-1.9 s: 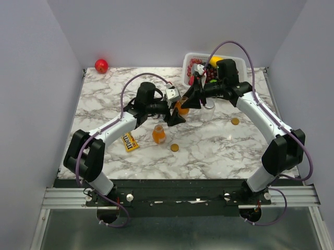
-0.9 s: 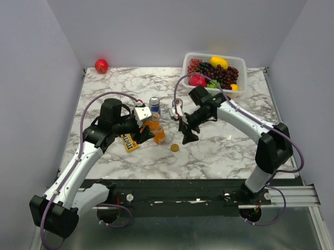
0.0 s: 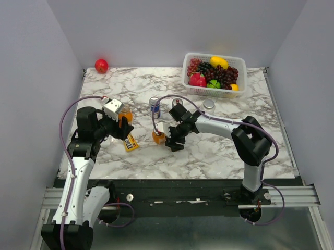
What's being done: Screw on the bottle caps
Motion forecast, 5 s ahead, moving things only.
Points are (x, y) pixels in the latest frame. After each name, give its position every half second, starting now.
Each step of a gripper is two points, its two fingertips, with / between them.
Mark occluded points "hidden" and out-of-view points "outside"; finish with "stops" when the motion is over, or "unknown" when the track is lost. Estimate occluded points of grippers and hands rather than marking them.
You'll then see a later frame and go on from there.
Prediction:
orange juice bottle: (125, 116) (124, 116) (125, 115) (155, 137) (165, 143) (165, 143) (164, 142) (163, 141) (161, 137) stops
gold bottle cap: hidden hidden hidden (180, 119) (174, 132) (170, 137) (169, 136) (168, 135) hidden hidden hidden
robot's left gripper: (123, 119)/(134, 126) (122, 118)/(133, 125) (123, 117)/(134, 124) (156, 137)/(158, 149) (167, 140)/(167, 154) (167, 141)/(167, 154) (166, 140)/(166, 153) (162, 136)/(165, 149) (158, 135)/(163, 146) (158, 134)/(163, 146) (160, 136)/(165, 148)
robot's right gripper: (172, 151)/(171, 141) (174, 151)/(172, 142) (176, 152)/(175, 145) (180, 124)/(179, 114) (173, 141)/(169, 132) (172, 141)/(168, 133) (172, 141)/(167, 133) (166, 137)/(164, 128) (162, 132)/(165, 126) stops

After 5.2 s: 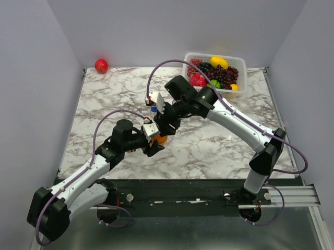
orange juice bottle: (160, 137) (161, 137) (163, 140) (165, 144) (165, 145) (164, 145) (163, 143) (159, 139) (158, 136) stops
gold bottle cap: hidden hidden (165, 134) (169, 139) (168, 140) (168, 140) (166, 137) (161, 132) (160, 130) stops
robot's left gripper: (160, 135)/(165, 147) (162, 134)/(167, 146) (164, 139)/(167, 152) (166, 141)/(166, 155) (166, 141)/(166, 155) (166, 141)/(166, 155) (162, 138)/(164, 152) (156, 135)/(162, 147) (154, 135)/(160, 146) (154, 135)/(160, 146) (156, 131)/(162, 143)
robot's right gripper: (161, 134)/(163, 124) (163, 138)/(166, 120) (179, 138)/(174, 118) (176, 137)/(165, 124) (175, 144)/(166, 134) (172, 144)/(164, 136) (169, 142)/(163, 135) (163, 137)/(160, 130) (161, 134)/(161, 127) (161, 134)/(161, 126) (164, 138)/(164, 124)

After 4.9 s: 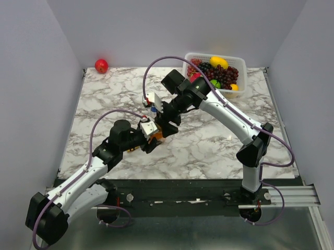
orange juice bottle: (157, 134) (162, 139) (165, 141) (165, 141) (163, 135) (162, 132) (162, 132) (162, 131) (162, 126) (161, 122) (162, 127)
gold bottle cap: (159, 128) (165, 133) (168, 135) (168, 135) (166, 128) (165, 125) (165, 125) (164, 125) (163, 118) (162, 114) (162, 120)
robot's left gripper: (156, 130)/(162, 142) (163, 139)/(166, 152) (166, 139)/(167, 152) (166, 138)/(167, 151) (164, 136)/(167, 148) (158, 126)/(165, 137) (163, 132)/(166, 145) (166, 131)/(168, 144) (164, 125)/(169, 137) (160, 120)/(167, 132) (165, 127)/(168, 140)
robot's right gripper: (163, 137)/(163, 125) (180, 137)/(175, 117) (171, 140)/(162, 126) (171, 141)/(163, 130) (168, 136)/(164, 128) (160, 125)/(162, 114) (173, 128)/(169, 112) (166, 133)/(160, 120) (160, 121)/(160, 114) (163, 122)/(164, 110) (165, 129)/(160, 116)

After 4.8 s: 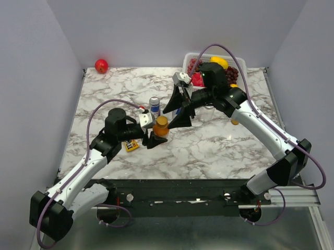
orange juice bottle: (161, 128) (163, 127) (165, 123) (171, 123) (191, 129) (189, 129) stops
gold bottle cap: (162, 121) (163, 120) (164, 115) (169, 115) (189, 120) stops
robot's left gripper: (164, 126)/(168, 139) (166, 126)/(169, 140) (167, 122)/(173, 133) (158, 117)/(168, 133) (142, 114)/(155, 127) (136, 113)/(150, 123) (137, 112)/(150, 123) (134, 115)/(148, 126) (127, 117)/(142, 127) (133, 125)/(145, 137) (145, 128)/(154, 142)
robot's right gripper: (167, 127)/(163, 113) (162, 125)/(159, 117) (160, 120)/(160, 111) (168, 115)/(169, 107) (188, 123)/(189, 116) (185, 123)/(186, 117) (185, 127)/(188, 113) (166, 127)/(165, 111) (158, 133)/(158, 119) (156, 134)/(155, 128) (153, 124)/(152, 118)

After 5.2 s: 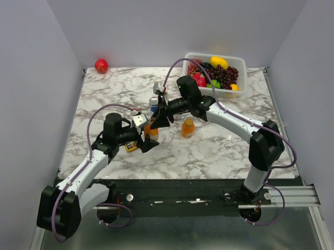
orange juice bottle: (151, 131) (150, 131) (152, 127) (153, 127) (153, 127) (153, 128) (155, 133) (159, 139) (161, 142) stops
gold bottle cap: hidden hidden (235, 121) (235, 121) hidden hidden (224, 116) (201, 119) (170, 128) hidden hidden
robot's left gripper: (152, 128)/(159, 142) (157, 131)/(162, 141) (157, 128)/(161, 140) (158, 127)/(161, 139) (158, 129)/(161, 140) (158, 129)/(161, 140) (159, 131)/(161, 142) (169, 138)/(170, 150) (169, 141)/(169, 154) stops
robot's right gripper: (150, 127)/(150, 121) (152, 131)/(152, 117) (211, 97)/(218, 87) (230, 121)/(236, 113) (233, 125)/(239, 117) (233, 125)/(238, 118) (233, 124)/(237, 119) (193, 126)/(192, 117) (171, 133)/(168, 125) (167, 141)/(163, 133) (166, 141)/(162, 132)

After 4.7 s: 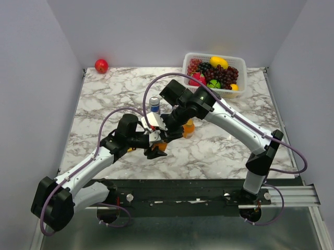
orange juice bottle: (160, 144) (160, 143) (160, 142) (159, 143) (159, 140) (160, 137) (160, 136) (160, 136) (160, 136) (161, 134) (161, 132)
gold bottle cap: hidden hidden hidden hidden (162, 133) (161, 130) (161, 130) (161, 129) (161, 129) (161, 127) (162, 125)
robot's left gripper: (168, 141)/(168, 154) (167, 139)/(168, 152) (167, 139)/(169, 152) (167, 140)/(169, 153) (166, 138)/(168, 151) (167, 135)/(170, 148) (168, 134)/(170, 147) (167, 134)/(170, 147) (167, 134)/(170, 147) (169, 133)/(172, 145) (170, 132)/(173, 144)
robot's right gripper: (166, 142)/(162, 134) (166, 140)/(162, 132) (166, 143)/(162, 131) (167, 148)/(160, 128) (176, 130)/(175, 110) (162, 124)/(164, 110) (157, 132)/(160, 117) (156, 132)/(159, 118) (161, 123)/(163, 109) (166, 130)/(161, 112) (164, 136)/(157, 117)

